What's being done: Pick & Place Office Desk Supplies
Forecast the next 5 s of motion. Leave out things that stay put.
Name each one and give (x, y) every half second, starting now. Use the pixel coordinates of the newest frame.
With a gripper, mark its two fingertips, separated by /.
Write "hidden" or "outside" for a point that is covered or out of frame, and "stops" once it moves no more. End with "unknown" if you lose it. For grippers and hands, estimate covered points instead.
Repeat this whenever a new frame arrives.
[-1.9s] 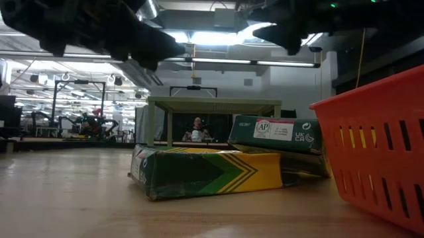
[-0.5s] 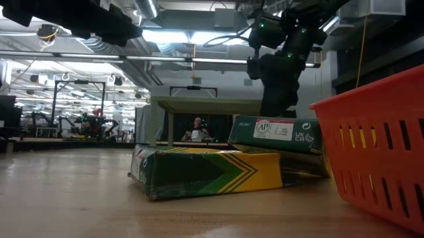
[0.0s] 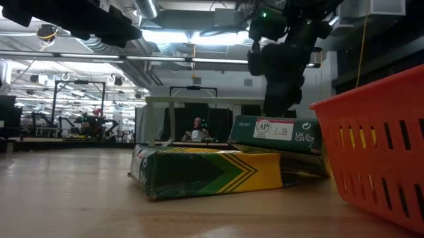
green perforated shelf: (211, 116) (203, 101) (193, 102) stops
right gripper: (265, 126)/(268, 120) (266, 139)/(269, 132) (261, 126)/(263, 118) (260, 120)/(257, 107) (255, 87)/(256, 79) (261, 79)/(264, 65) (262, 82)/(264, 71) (252, 67)/(255, 55) (263, 87)/(258, 38) (261, 101)/(256, 69) (260, 116)/(255, 100)

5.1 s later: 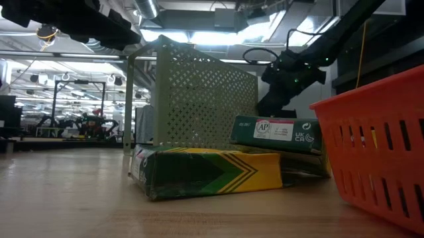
green perforated shelf: (191, 102) (192, 102) (193, 102) (197, 108) (199, 112) (184, 100) (168, 85) (154, 71) (155, 69) (175, 86) (170, 83)
left gripper: (141, 39)/(132, 26) (141, 39)/(132, 26) (141, 39)/(132, 26) (142, 40)/(133, 27) (143, 41)/(133, 28) (143, 41)/(133, 28) (142, 35)/(133, 25) (140, 20)/(131, 14) (145, 10)/(136, 4) (161, 13)/(151, 3) (168, 9)/(152, 0)
right gripper: (259, 120)/(255, 108) (261, 120)/(252, 105) (264, 121)/(250, 102) (262, 120)/(247, 105) (260, 109)/(246, 104) (240, 83)/(235, 77) (229, 58)/(225, 53) (222, 41)/(218, 36) (221, 42)/(219, 37) (229, 63)/(233, 56) (232, 62)/(231, 57)

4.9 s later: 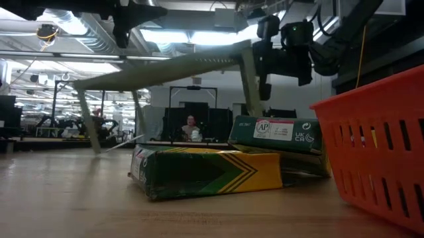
green perforated shelf: (168, 81) (179, 91) (182, 102) (197, 112) (200, 113) (202, 114) (202, 114) (202, 111) (198, 94) (193, 77) (180, 91)
left gripper: (168, 11)/(152, 0) (168, 1)/(152, 0) (168, 0)/(152, 0) (168, 1)/(152, 0) (168, 1)/(152, 0) (168, 1)/(152, 0) (168, 1)/(152, 0) (168, 1)/(152, 0) (164, 1)/(152, 0) (161, 2)/(151, 0) (160, 25)/(154, 21)
right gripper: (231, 60)/(230, 55) (237, 70)/(236, 65) (240, 87)/(240, 82) (255, 104)/(254, 99) (259, 106)/(257, 100) (261, 107)/(260, 100) (261, 107)/(260, 100) (260, 101)/(260, 94) (252, 72)/(257, 60) (244, 43)/(254, 26) (243, 73)/(248, 60)

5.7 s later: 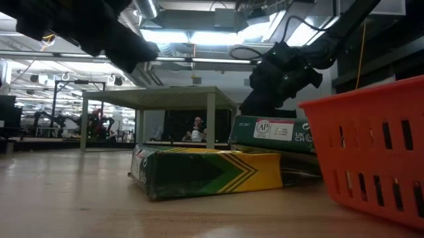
left gripper: (158, 56)/(159, 50) (169, 64)/(161, 50) (176, 81)/(169, 53) (203, 98)/(202, 93) (216, 100)/(216, 96) (215, 99)/(215, 95) (220, 77)/(200, 81) (146, 3)/(159, 0) (125, 11)/(136, 6) (105, 20)/(114, 11) (84, 28)/(91, 17)
right gripper: (241, 115)/(238, 108) (250, 103)/(247, 98) (256, 96)/(254, 92) (258, 99)/(256, 95) (258, 99)/(256, 95) (258, 99)/(256, 95) (258, 97)/(256, 93) (250, 20)/(248, 16) (265, 21)/(262, 15) (279, 21)/(276, 15) (293, 21)/(291, 14)

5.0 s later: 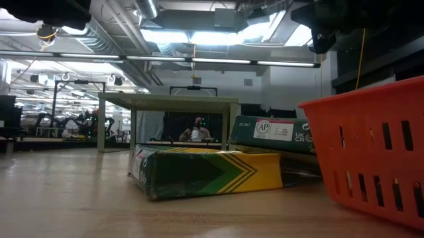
left gripper: (84, 28)/(91, 17) (88, 29)/(90, 6) outside outside outside outside outside outside outside outside (123, 0)/(112, 0)
right gripper: (293, 21)/(291, 14) (293, 21)/(291, 14) (293, 21)/(291, 14) (293, 21)/(291, 14) (293, 21)/(291, 14) (293, 21)/(291, 14) (293, 21)/(290, 13) (292, 19)/(289, 12) (292, 12)/(289, 6) (291, 6)/(288, 1) (284, 20)/(282, 12)

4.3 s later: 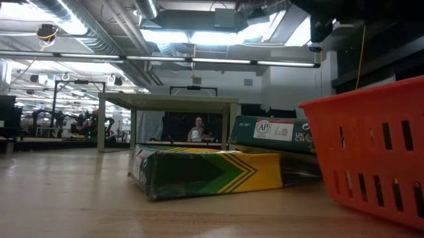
green and yellow crayon box: hidden hidden hidden hidden hidden hidden hidden hidden hidden (246, 97) (280, 57)
left gripper: outside (125, 0)/(113, 0) (120, 0)/(110, 0) (120, 28)/(111, 24) (120, 53)/(112, 45) (117, 51)/(109, 42) (115, 54)/(106, 45) (113, 60)/(104, 50) (113, 60)/(104, 50) (115, 50)/(105, 40) (112, 37)/(101, 28)
right gripper: (293, 3)/(290, 0) (288, 10)/(286, 2) (280, 34)/(278, 26) (282, 73)/(279, 65) (282, 109)/(279, 102) (275, 131)/(270, 123) (278, 146)/(271, 137) (280, 147)/(274, 140) (262, 128)/(258, 123) (252, 76)/(252, 71) (283, 36)/(285, 30)

